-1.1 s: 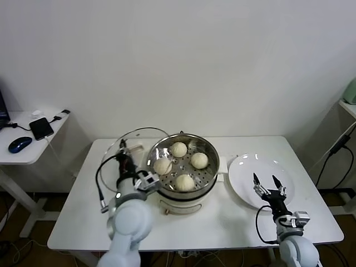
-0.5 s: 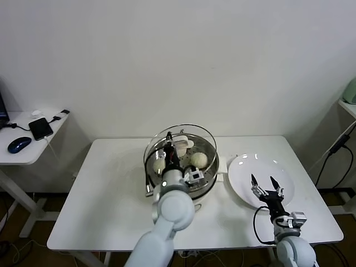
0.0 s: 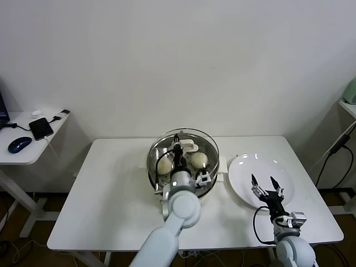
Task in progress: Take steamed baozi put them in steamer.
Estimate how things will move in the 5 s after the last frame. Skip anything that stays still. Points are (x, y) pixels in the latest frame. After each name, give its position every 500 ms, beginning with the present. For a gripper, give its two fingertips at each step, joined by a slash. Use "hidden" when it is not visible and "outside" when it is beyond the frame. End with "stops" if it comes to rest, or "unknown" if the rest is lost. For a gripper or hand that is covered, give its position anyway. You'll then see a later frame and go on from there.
robot's left gripper: (175, 136)/(176, 137) (176, 140)/(176, 141) (176, 142)/(176, 143) (175, 142)/(175, 144) (174, 144)/(175, 146) (179, 144)/(182, 155) (169, 140)/(177, 157) (129, 142)/(146, 157) (111, 167)/(136, 173) (113, 197)/(137, 200) (111, 206)/(136, 209)
robot's right gripper: (272, 179)/(254, 176) (272, 179)/(253, 176) (272, 179)/(253, 176) (271, 180)/(253, 177) (272, 180)/(253, 177) (271, 180)/(252, 177) (270, 180)/(251, 177) (261, 185)/(243, 184) (255, 196)/(236, 196) (253, 202)/(234, 203) (252, 201)/(232, 204)

